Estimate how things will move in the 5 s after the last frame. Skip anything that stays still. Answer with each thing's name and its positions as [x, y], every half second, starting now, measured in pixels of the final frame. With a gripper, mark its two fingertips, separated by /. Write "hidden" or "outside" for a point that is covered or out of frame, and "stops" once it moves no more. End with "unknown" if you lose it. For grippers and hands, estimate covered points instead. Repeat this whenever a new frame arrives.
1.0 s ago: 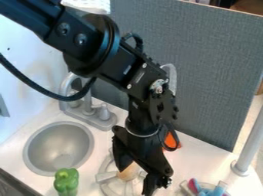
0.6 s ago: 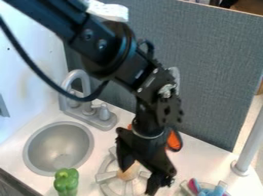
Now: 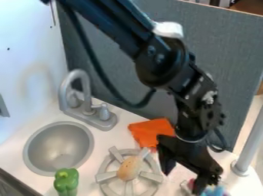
black robot gripper: [166, 174]/[197, 194] [186, 190]/[219, 194] [196, 194]/[231, 194] outside outside outside outside outside outside outside outside

